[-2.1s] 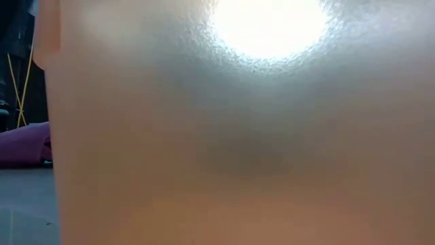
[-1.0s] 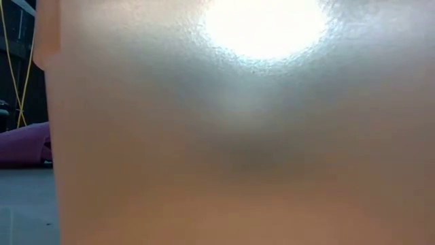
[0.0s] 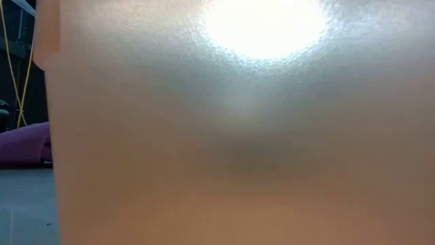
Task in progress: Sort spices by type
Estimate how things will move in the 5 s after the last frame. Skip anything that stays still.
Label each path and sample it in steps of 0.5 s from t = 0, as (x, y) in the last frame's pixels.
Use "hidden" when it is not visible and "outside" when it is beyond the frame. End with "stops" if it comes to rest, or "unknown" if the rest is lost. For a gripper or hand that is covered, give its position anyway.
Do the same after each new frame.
purple cloth: (29, 146) (29, 146) (29, 146) (29, 146) (29, 146) (29, 146) (29, 146) (29, 146) (29, 146) (29, 146) (37, 150)

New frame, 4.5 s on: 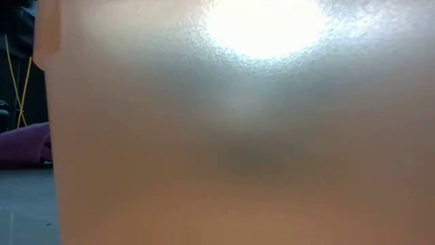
purple cloth: (29, 146) (37, 150) (46, 154) (50, 155) stops

